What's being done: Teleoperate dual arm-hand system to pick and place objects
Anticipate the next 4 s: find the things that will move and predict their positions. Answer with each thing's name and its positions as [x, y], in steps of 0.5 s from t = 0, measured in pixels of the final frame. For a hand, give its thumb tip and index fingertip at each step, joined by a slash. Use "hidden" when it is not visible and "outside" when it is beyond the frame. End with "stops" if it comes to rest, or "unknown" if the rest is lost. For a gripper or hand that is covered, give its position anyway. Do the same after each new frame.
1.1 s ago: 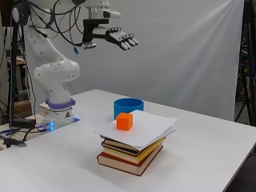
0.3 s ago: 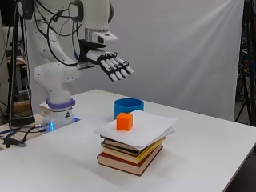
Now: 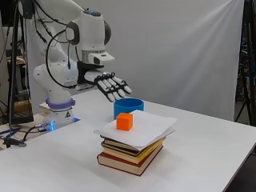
orange cube: [124, 122] [124, 122] [124, 122] [142, 77] [144, 66] [138, 83] [132, 88] [130, 101] [130, 110]
five-fingered robot hand: [117, 86]/[130, 92] [130, 100]/[145, 105] [124, 117]/[129, 124] [137, 74]/[147, 76] [139, 64]/[148, 65] [135, 81]/[143, 82] [129, 86]/[138, 87] [132, 81]/[144, 82] [142, 55]/[157, 55]

